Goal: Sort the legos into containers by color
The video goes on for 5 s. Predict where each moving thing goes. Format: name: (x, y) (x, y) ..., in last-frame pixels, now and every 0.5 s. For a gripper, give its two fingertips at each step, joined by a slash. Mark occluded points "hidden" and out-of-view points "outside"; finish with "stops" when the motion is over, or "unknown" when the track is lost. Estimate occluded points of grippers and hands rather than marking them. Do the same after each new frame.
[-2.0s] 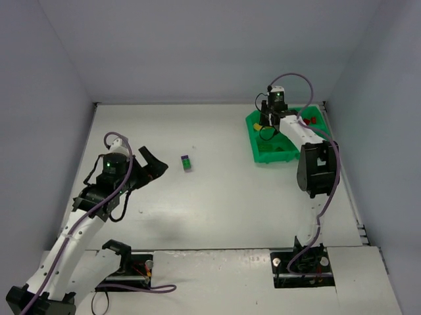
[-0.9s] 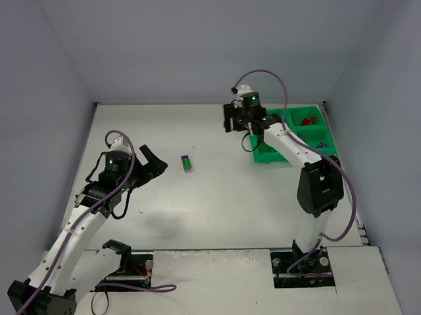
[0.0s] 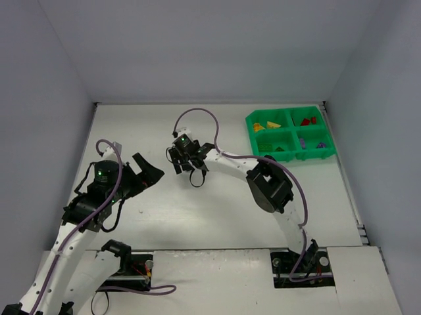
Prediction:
green lego brick: hidden hidden hidden (200, 146) (200, 148) (201, 151) (201, 152) (200, 152) (199, 154) (197, 155) hidden
purple lego brick: hidden hidden hidden (195, 143) (196, 146) (196, 149) (196, 151) (196, 151) (194, 153) (192, 155) (193, 157)
robot's left gripper: (144, 183)/(161, 172) (144, 184)/(162, 173) (150, 179)/(167, 170) (173, 157)/(185, 152) (184, 142)/(193, 134) (193, 151)/(200, 144) (194, 152)/(200, 147) (197, 148)/(198, 147) (193, 150)/(195, 148) (192, 151)/(193, 150) (191, 152)/(193, 151)
robot's right gripper: (181, 168)/(194, 163) (183, 167)/(189, 164) (190, 164)/(195, 162) (199, 146)/(203, 143) (199, 155)/(203, 152) (199, 155)/(203, 152) (199, 156)/(203, 153) (199, 156)/(203, 153) (196, 155)/(207, 147) (195, 160)/(204, 153) (194, 159)/(201, 153)

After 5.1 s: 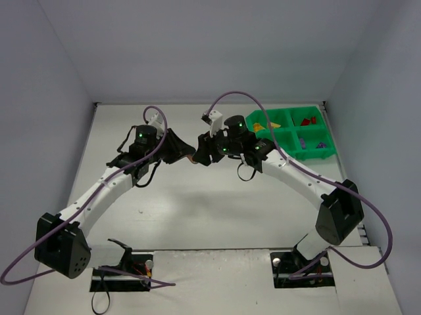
purple lego brick: (193, 157) (193, 159) (191, 163) (188, 168) (190, 164) (193, 156) (197, 149) (196, 150) (206, 146) (258, 128) hidden
robot's left gripper: (191, 152)/(193, 151) (191, 151)/(193, 150) (185, 163)/(187, 162) (184, 163)/(186, 162) (185, 162)/(187, 161) (191, 148)/(193, 147) (194, 143)/(196, 142) (194, 145)/(196, 144) (187, 150)/(198, 142) (151, 152)/(167, 144) (143, 170)/(160, 163)
robot's right gripper: (195, 158)/(201, 154) (197, 157)/(201, 154) (235, 130)/(239, 128) (270, 138)/(275, 138) (261, 139)/(279, 140) (223, 140)/(239, 131) (200, 160)/(212, 150) (191, 157)/(197, 150) (195, 154)/(199, 151) (263, 133)/(269, 133) (299, 135)/(304, 137)

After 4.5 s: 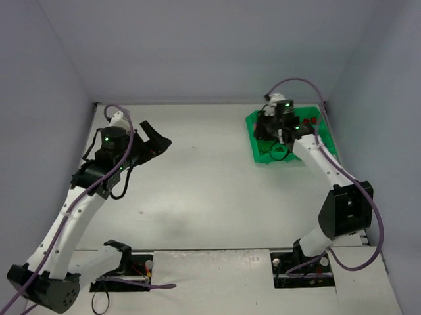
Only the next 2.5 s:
purple lego brick: (258, 128) hidden hidden (320, 142) stops
robot's left gripper: (153, 151)/(169, 143) (143, 170)/(160, 163) (144, 174)/(161, 167) (144, 174)/(161, 167) (112, 150)/(135, 145) (92, 158)/(117, 154)
robot's right gripper: (256, 135)/(261, 135) (299, 135)/(304, 137) (305, 131)/(310, 134) (299, 129)/(317, 139) (316, 100)/(343, 107) (327, 141)/(360, 145)

